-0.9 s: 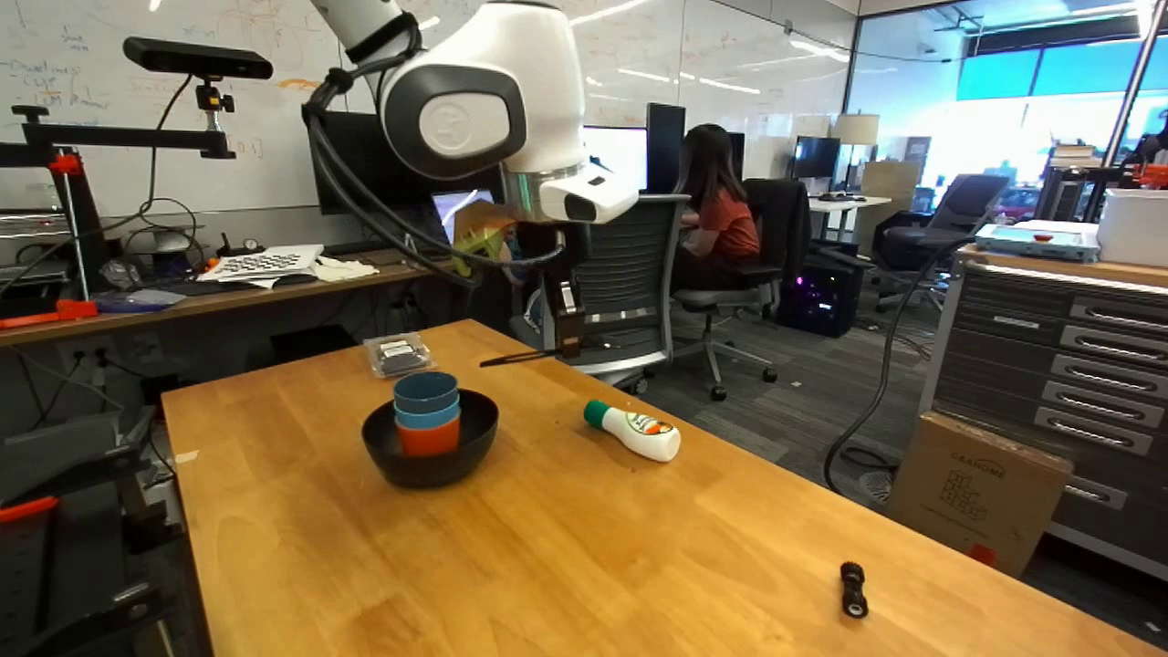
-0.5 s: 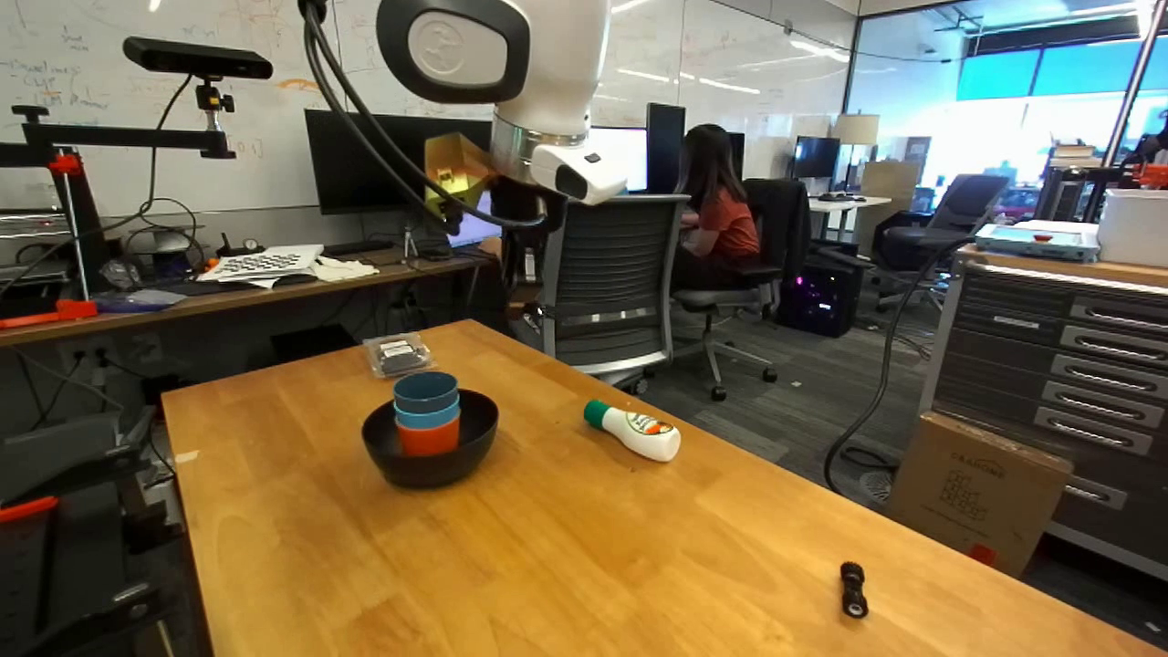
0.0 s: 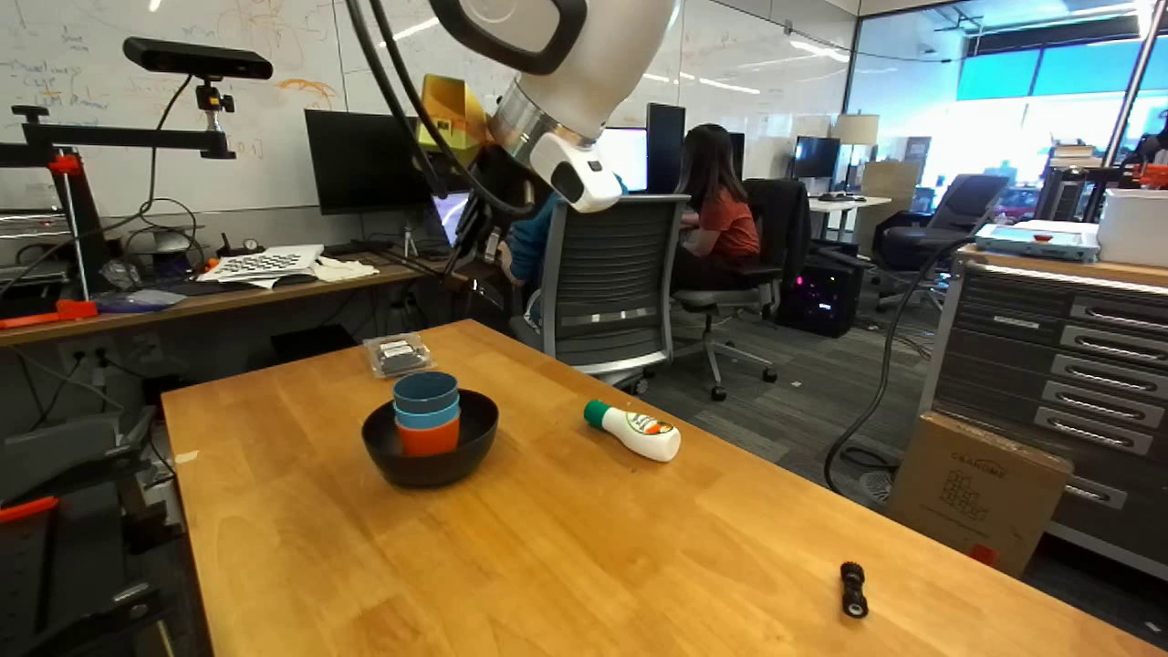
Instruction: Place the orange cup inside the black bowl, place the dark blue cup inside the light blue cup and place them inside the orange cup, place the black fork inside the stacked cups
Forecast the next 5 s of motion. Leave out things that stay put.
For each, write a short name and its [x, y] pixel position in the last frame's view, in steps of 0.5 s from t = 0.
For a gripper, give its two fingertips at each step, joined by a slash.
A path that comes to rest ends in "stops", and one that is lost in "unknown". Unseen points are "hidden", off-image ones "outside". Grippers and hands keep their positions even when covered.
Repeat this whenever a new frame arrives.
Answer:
black plastic fork: [440, 274] [402, 240] [416, 246] [424, 258] [416, 276] [407, 294] [411, 303] [417, 321] [430, 375] [437, 384] [443, 389]
gripper: [448, 290]/[449, 284] [420, 271]/[422, 265] [412, 270]/[417, 264] [430, 290]/[437, 285] [409, 295]/[416, 290] [401, 322]/[408, 318] [402, 333]/[409, 329] [407, 342]/[414, 337] [400, 352]/[419, 340] [395, 365]/[441, 334] [405, 359]/[449, 322]

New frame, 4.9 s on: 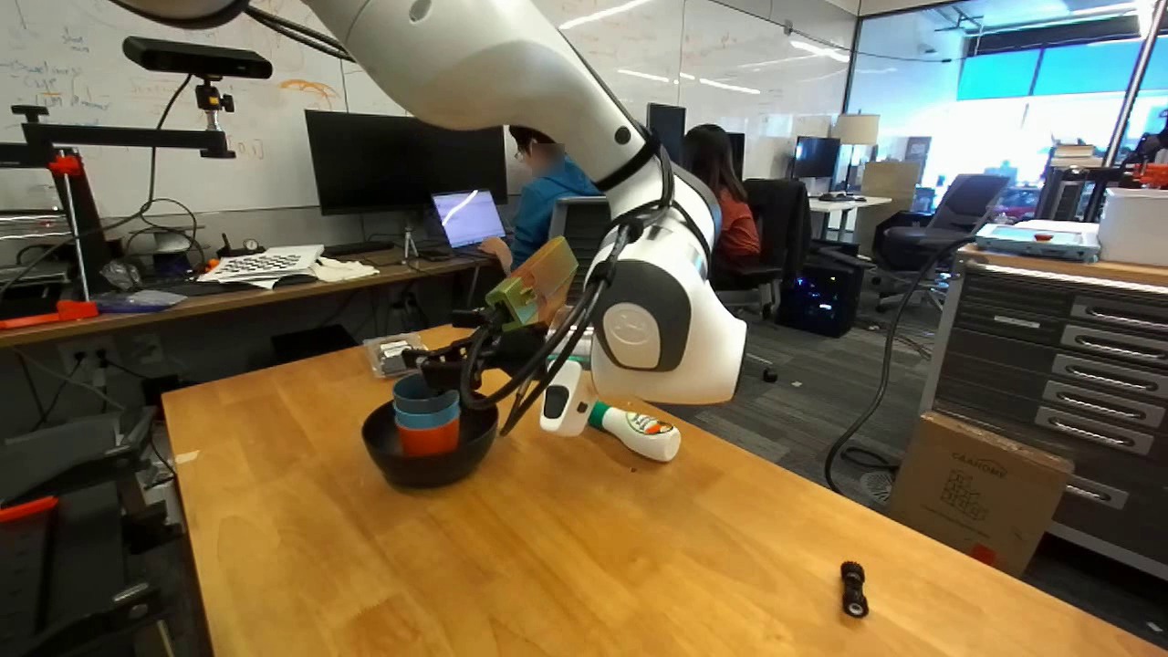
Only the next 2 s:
gripper: [403, 362]/[447, 326] [413, 340]/[450, 299] [421, 330]/[439, 293] [423, 282]/[420, 260] [408, 280]/[393, 265]

